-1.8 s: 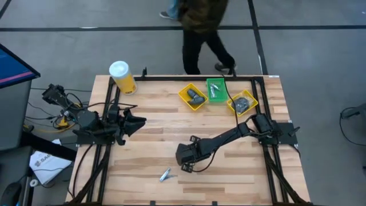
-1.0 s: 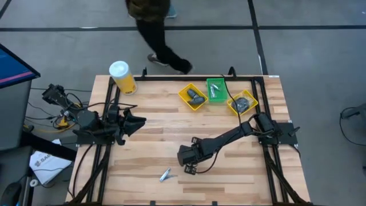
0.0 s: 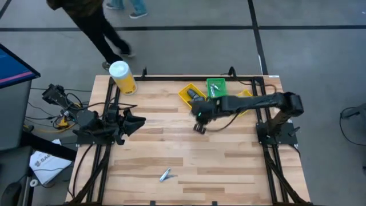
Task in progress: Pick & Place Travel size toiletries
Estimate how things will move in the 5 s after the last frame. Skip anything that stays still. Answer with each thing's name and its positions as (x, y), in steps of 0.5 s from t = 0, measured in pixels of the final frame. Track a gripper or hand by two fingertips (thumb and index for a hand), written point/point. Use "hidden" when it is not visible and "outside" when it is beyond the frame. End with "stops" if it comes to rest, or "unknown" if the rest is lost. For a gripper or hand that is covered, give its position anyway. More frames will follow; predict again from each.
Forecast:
silver nail clipper: (166, 175) (166, 175) (166, 175) (166, 175) (166, 175) (166, 175) (166, 175) (166, 175) (167, 175) (167, 175) (172, 160)
robot's left gripper: (146, 119)/(145, 122) (146, 119)/(145, 122) (146, 119)/(145, 122) (146, 118)/(145, 122) (146, 125)/(145, 128) (164, 146)/(163, 154) (175, 160)/(176, 169) (164, 175)/(165, 184) (163, 174)/(165, 182) (164, 172)/(165, 173) (167, 167)/(168, 168)
robot's right gripper: (197, 119)/(198, 117) (214, 89)/(215, 88) (217, 90)/(219, 88) (208, 96)/(213, 91) (199, 114)/(201, 108) (214, 119)/(214, 113) (222, 117)/(221, 112) (222, 119)/(222, 114) stops

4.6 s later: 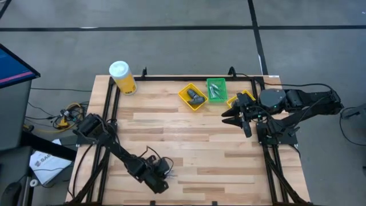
silver nail clipper: (167, 175) (174, 157) (180, 139) (186, 123) (186, 115) (186, 108) (187, 104) (187, 103) (188, 101) hidden hidden
robot's left gripper: (165, 171)/(166, 172) (168, 163)/(169, 164) (177, 146)/(178, 148) (184, 120)/(185, 121) (182, 107)/(183, 108) (183, 105)/(184, 107) (184, 104)/(185, 106) (184, 103)/(187, 108) (181, 100)/(187, 108) (172, 92)/(177, 99) (164, 87)/(167, 93)
robot's right gripper: (223, 121)/(223, 117) (223, 121)/(222, 117) (224, 122)/(223, 117) (207, 121)/(210, 112) (185, 109)/(189, 102) (180, 106)/(183, 100) (181, 102)/(181, 101) (181, 101)/(181, 101) (186, 95)/(186, 95) (206, 84)/(206, 84) (217, 78)/(217, 78)

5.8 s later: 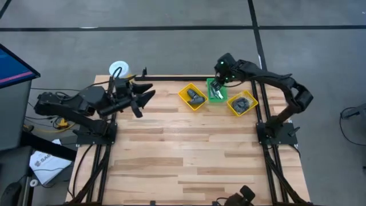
robot's left gripper: (154, 84)/(157, 90) (143, 96)/(143, 102) (127, 100)/(127, 102) (126, 106)/(126, 106) (133, 115)/(133, 115) (141, 123)/(141, 123) stops
robot's right gripper: (216, 81)/(219, 78) (225, 67)/(228, 61) (256, 71)/(256, 70) (254, 84)/(254, 84) (248, 93)/(248, 93) (240, 100)/(240, 100) (236, 107)/(236, 107) (235, 112)/(235, 112) stops

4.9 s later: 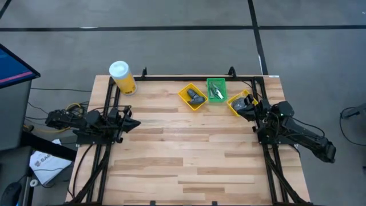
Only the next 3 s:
human hand: outside outside outside (3, 205)/(15, 198) (4, 202)/(16, 196) (4, 197)/(18, 193) (5, 191)/(20, 189)

